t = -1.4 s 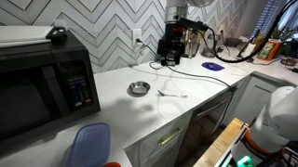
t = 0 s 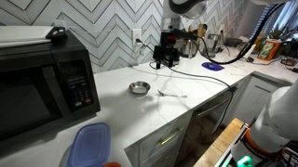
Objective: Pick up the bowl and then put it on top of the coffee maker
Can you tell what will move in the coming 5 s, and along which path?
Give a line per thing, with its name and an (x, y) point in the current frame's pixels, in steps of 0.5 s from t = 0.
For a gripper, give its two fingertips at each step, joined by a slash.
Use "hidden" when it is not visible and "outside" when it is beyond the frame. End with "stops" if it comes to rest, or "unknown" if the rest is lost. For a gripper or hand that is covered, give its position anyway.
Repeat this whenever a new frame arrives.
small metal bowl: (140, 88) (140, 88) (140, 88) (140, 88) (140, 88) (139, 88) (136, 88) (134, 87) (142, 71) (162, 46) (177, 32)
gripper: (170, 67)/(159, 69) (162, 75)/(154, 76) (157, 82)/(149, 81) (155, 84)/(147, 83) (152, 86)/(144, 83) (149, 87)/(141, 84) (144, 88)/(140, 86) (142, 87)/(142, 87) (149, 71)/(148, 71) (169, 45)/(169, 45) (188, 32)/(188, 32)

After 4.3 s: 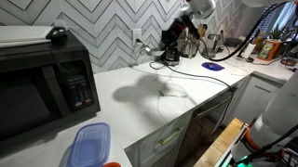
small metal bowl: (155, 52) (176, 34) (176, 30) (175, 27) (175, 24) (176, 29) (176, 31) (175, 32) stops
gripper: (162, 53)/(161, 53) (183, 35)/(183, 35) (191, 31)/(191, 30) (190, 29)/(189, 29) (181, 27)/(181, 27) (182, 33)/(182, 33) (181, 33)/(181, 33) (179, 34)/(178, 34) (178, 35)/(178, 35) (177, 35)/(177, 34) (179, 34)/(177, 29)

